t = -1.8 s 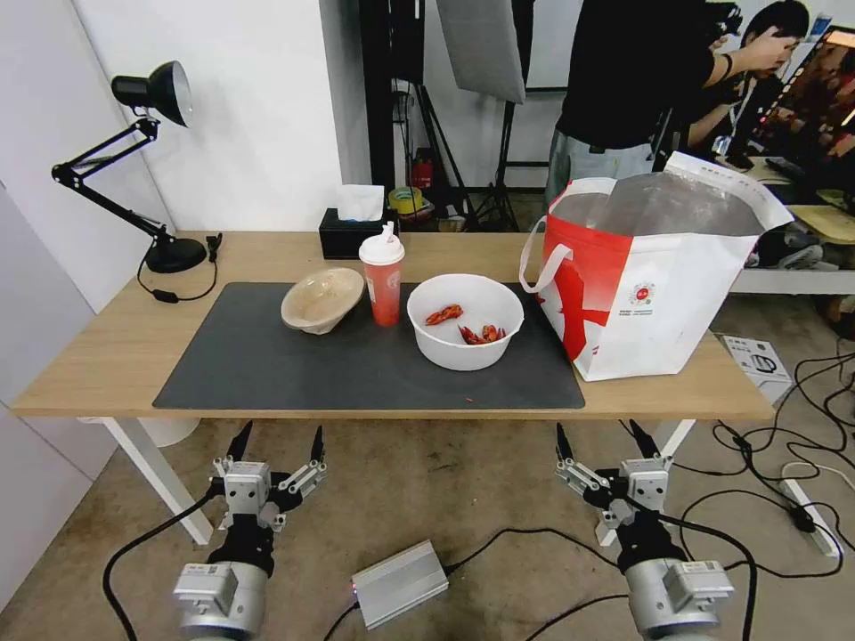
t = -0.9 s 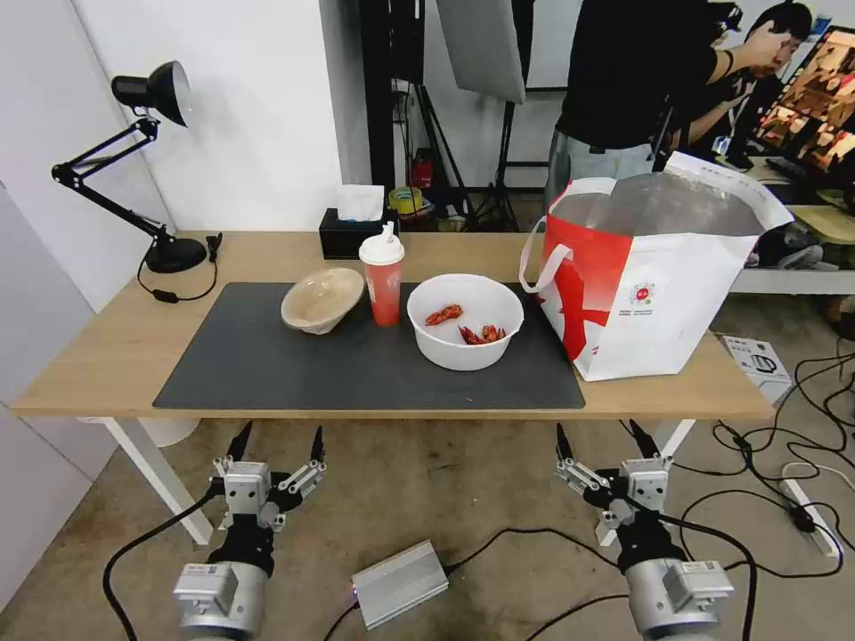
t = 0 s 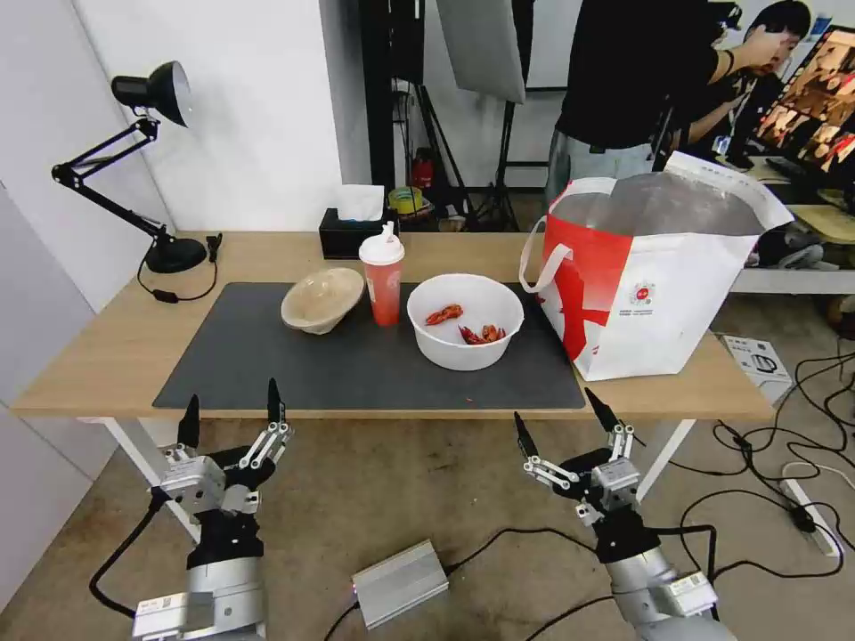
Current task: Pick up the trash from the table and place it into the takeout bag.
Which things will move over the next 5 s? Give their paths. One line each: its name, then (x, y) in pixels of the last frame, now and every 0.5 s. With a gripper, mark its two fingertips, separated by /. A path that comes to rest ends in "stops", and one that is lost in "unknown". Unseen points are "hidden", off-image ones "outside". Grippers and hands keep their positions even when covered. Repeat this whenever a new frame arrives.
robot's left gripper: (194, 403)/(273, 383) (217, 411)/(293, 396) (225, 418)/(299, 403) (223, 420)/(297, 406) (223, 423)/(297, 408) (220, 426)/(295, 411) (223, 427)/(297, 412) (223, 427)/(298, 413) (227, 433)/(300, 419) (227, 438)/(301, 424) (231, 442)/(304, 428)
robot's right gripper: (588, 392)/(518, 416) (582, 383)/(516, 411) (565, 356)/(506, 397) (549, 321)/(497, 370) (525, 298)/(481, 349) (493, 301)/(458, 354) (468, 303)/(441, 358) (458, 300)/(436, 352) (451, 312)/(435, 363) (448, 312)/(434, 362) (456, 315)/(443, 362)

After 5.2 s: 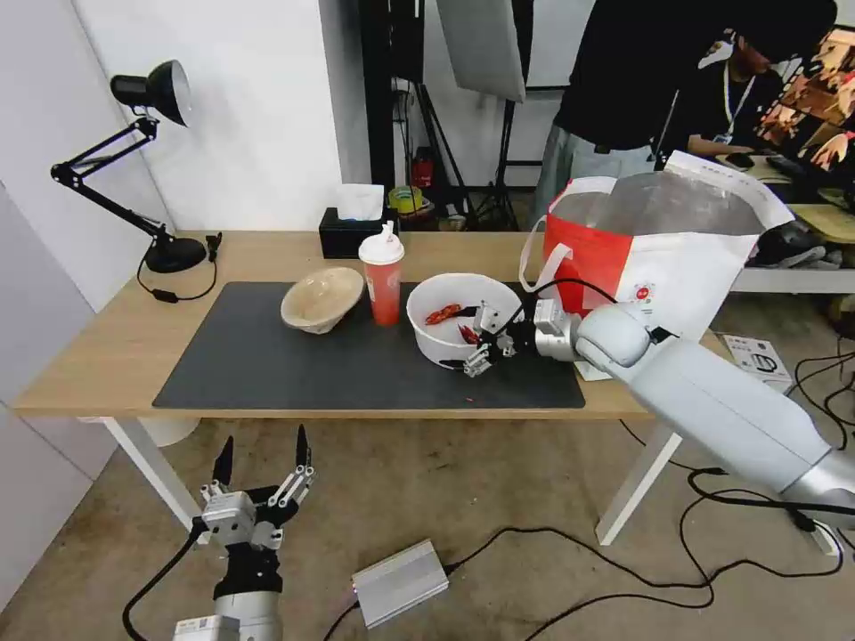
white plastic bowl with crayfish shells: (465, 322) (465, 319) (466, 317) (469, 313) (472, 310) (476, 309) (481, 307) (476, 312) (481, 318) (482, 324) (486, 309)
robot's right gripper: (457, 315)/(443, 363) (459, 317)/(446, 364) (455, 321)/(443, 361) (447, 334)/(443, 348) (446, 339)/(446, 339) (452, 334)/(452, 334) (451, 336)/(451, 336) (447, 344)/(447, 344) (454, 355)/(454, 355) (454, 363)/(454, 363) (460, 350)/(460, 351)

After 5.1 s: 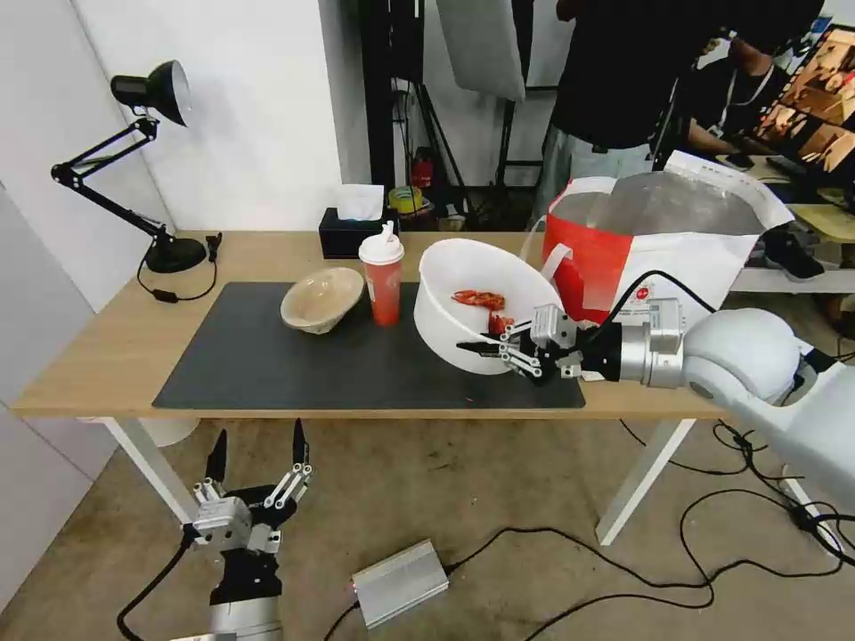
white plastic bowl with crayfish shells: (486, 306) (489, 268) (480, 222) (469, 180) (480, 148) (508, 135) (542, 148) (572, 159) (596, 160) (608, 182) (606, 205)
robot's right gripper: (460, 346)/(460, 347) (463, 309)/(463, 309) (455, 254)/(455, 254) (447, 200)/(447, 200) (450, 151)/(450, 151) (483, 136)/(483, 136) (522, 146)/(522, 146) (556, 157)/(556, 158) (578, 150)/(578, 150) (588, 170)/(588, 170) (586, 195)/(586, 195)

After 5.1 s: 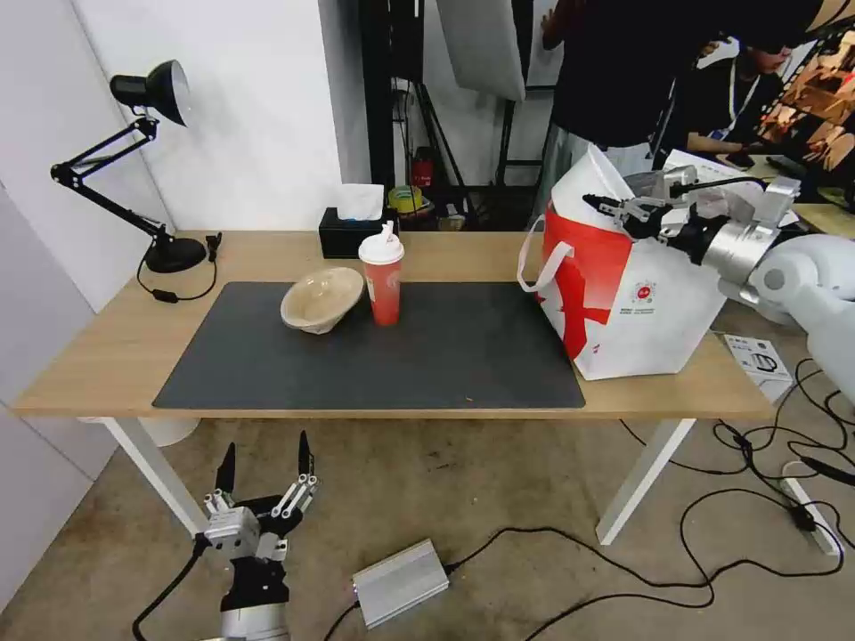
white plastic bowl with crayfish shells: (605, 210) (583, 236) hidden hidden hidden hidden hidden hidden hidden hidden hidden
robot's left gripper: (231, 450)/(304, 436) (229, 448)/(303, 434) (233, 447)/(307, 433) (232, 447)/(306, 434) (223, 444)/(299, 431) (216, 440)/(293, 426) stops
robot's right gripper: (586, 198)/(586, 198) (593, 194)/(581, 199) (612, 194)/(581, 208) (621, 185)/(584, 200) (632, 158)/(588, 172) (619, 210)/(562, 226) (611, 288)/(548, 295) (615, 351)/(548, 353) (600, 404)/(533, 408) (592, 421)/(527, 426) (590, 424)/(526, 428)

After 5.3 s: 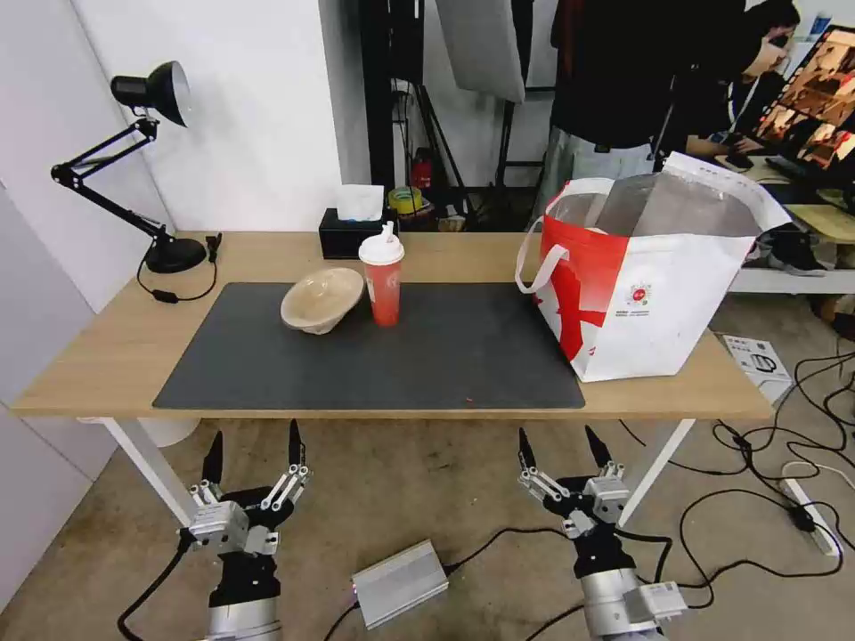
robot's left gripper: (218, 438)/(295, 424) (213, 437)/(290, 422) (206, 436)/(285, 420) (203, 435)/(282, 419) (195, 434)/(276, 418) (197, 435)/(277, 419) stops
robot's right gripper: (587, 428)/(523, 432) (559, 380)/(497, 400) (515, 365)/(464, 398) (480, 336)/(431, 368) (462, 322)/(413, 344) (458, 301)/(411, 319) (448, 293)/(402, 310) (429, 289)/(383, 305) (415, 286)/(370, 302) (418, 284)/(373, 299) (420, 278)/(377, 290)

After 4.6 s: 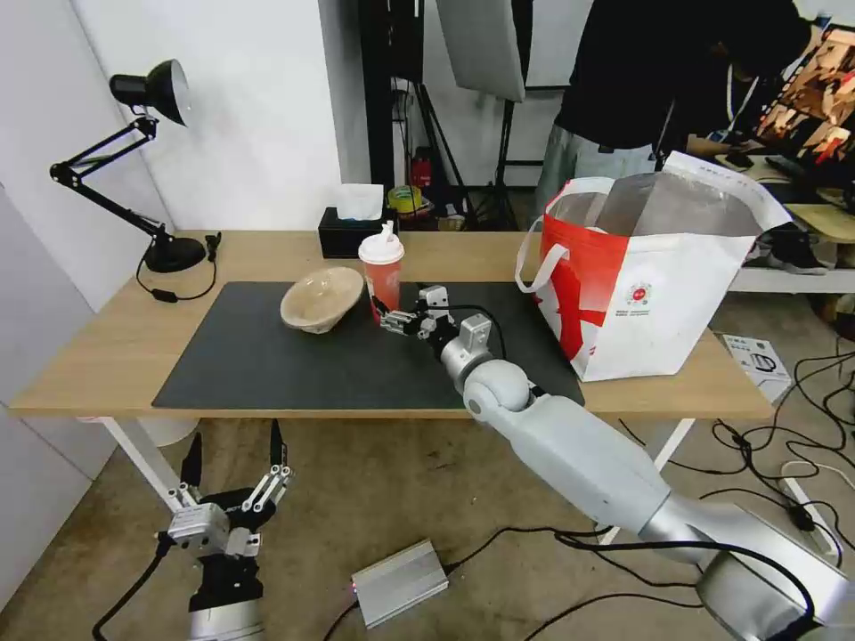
red drink cup with white lid: (382, 276) (382, 276) (382, 276) (382, 276) (382, 276) (382, 276) (380, 275) (384, 273) (398, 252) (435, 211) (453, 186)
robot's right gripper: (419, 284)/(375, 298) (420, 278)/(376, 289) (409, 270)/(366, 281) (404, 262)/(361, 271) (398, 259)/(355, 268) (397, 266)/(355, 274) (388, 266)/(355, 273) (378, 272)/(370, 274) (388, 253)/(385, 254) (427, 209)/(424, 209) (448, 183)/(445, 183)

